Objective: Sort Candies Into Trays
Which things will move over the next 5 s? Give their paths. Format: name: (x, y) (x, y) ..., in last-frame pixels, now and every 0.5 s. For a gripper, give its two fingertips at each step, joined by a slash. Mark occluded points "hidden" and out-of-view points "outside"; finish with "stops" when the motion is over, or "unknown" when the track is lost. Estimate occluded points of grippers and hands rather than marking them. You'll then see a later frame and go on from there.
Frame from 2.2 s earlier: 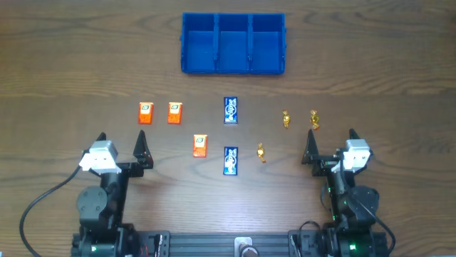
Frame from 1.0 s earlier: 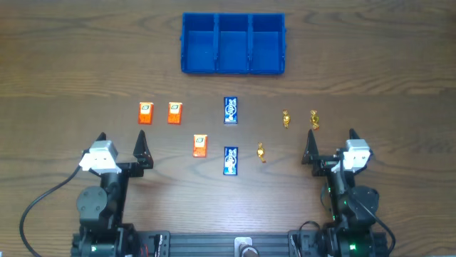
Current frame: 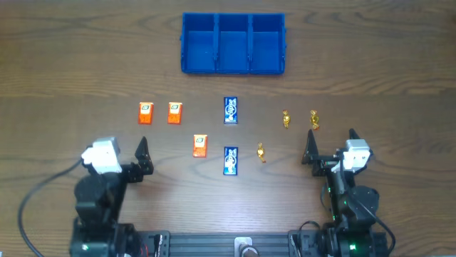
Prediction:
orange Tic Tac box: (145, 113) (145, 113) (145, 113) (145, 113) (145, 113) (145, 113) hidden hidden hidden (204, 57) (204, 57)
robot's left gripper: (112, 134)/(148, 135) (111, 87)/(148, 86) (135, 102)/(166, 102) (136, 104)/(165, 105) (143, 104)/(158, 105) (145, 104)/(155, 105) (154, 36)/(167, 38) (196, 21)/(208, 22) (197, 24)/(210, 26) (178, 17)/(209, 19) (163, 106)/(192, 107)

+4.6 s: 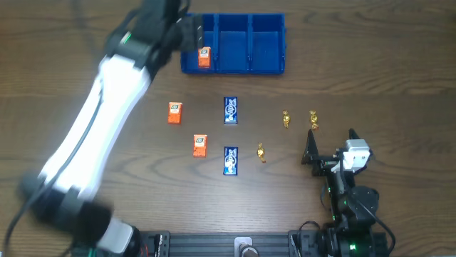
orange Tic Tac box: (175, 113) hidden hidden hidden hidden hidden hidden (204, 54) stops
robot's left gripper: (168, 21)/(202, 22) (165, 109)/(192, 109) (167, 110)/(193, 110) (174, 111)/(189, 111) (178, 97)/(189, 97) (193, 13)/(205, 12) (202, 34)/(213, 34) (189, 32)/(221, 32) (200, 84)/(237, 90) (191, 138)/(223, 138) (196, 144)/(222, 144)

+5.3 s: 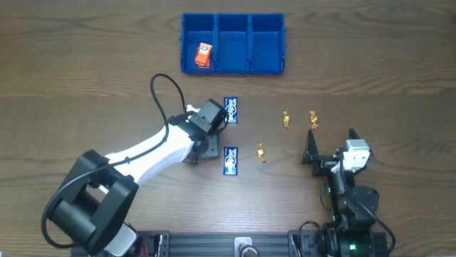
robot's left gripper: (199, 145)/(219, 145) (201, 145)/(216, 145) (202, 145)/(213, 145) (209, 81)/(221, 80) (197, 18)/(210, 18) (197, 28)/(208, 28) (190, 33)/(216, 33) (102, 1)/outside (83, 96)/(131, 101) (107, 121)/(147, 126) (110, 127)/(148, 131)

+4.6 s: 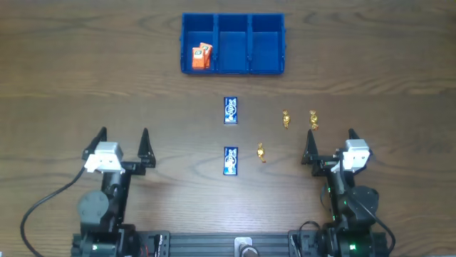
robot's right gripper: (311, 131)/(348, 129) (311, 131)/(348, 129) (312, 128)/(351, 127) (304, 122)/(341, 117) (243, 128)/(275, 119) (210, 155)/(242, 148) (217, 161)/(249, 159) (220, 160)/(238, 159) (222, 160)/(238, 159) (225, 159)/(235, 158) (221, 120)/(232, 119)

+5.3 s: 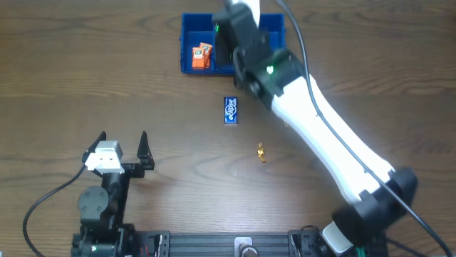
robot's right gripper: (227, 30)/(239, 30) (229, 40)/(240, 39) (217, 39)/(245, 36) (219, 67)/(251, 64) (216, 108)/(243, 106) (219, 110)/(241, 108) (226, 111)/(235, 110) (223, 42)/(234, 43) (239, 24)/(249, 24) (234, 29)/(245, 30) (224, 31)/(247, 32)

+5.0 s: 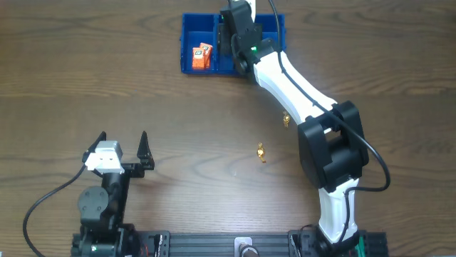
gold-wrapped candy: (261, 152) (261, 152) hidden hidden hidden hidden hidden hidden (267, 49) (264, 57) (261, 66)
robot's right gripper: (224, 31)/(247, 32) (231, 49)/(259, 48) (256, 134)/(278, 134) (250, 150)/(271, 149) (252, 151)/(270, 150) (257, 151)/(263, 151) (259, 124)/(264, 124) (271, 25)/(277, 26) (262, 33)/(279, 34) (269, 54)/(290, 54) (281, 114)/(300, 114)

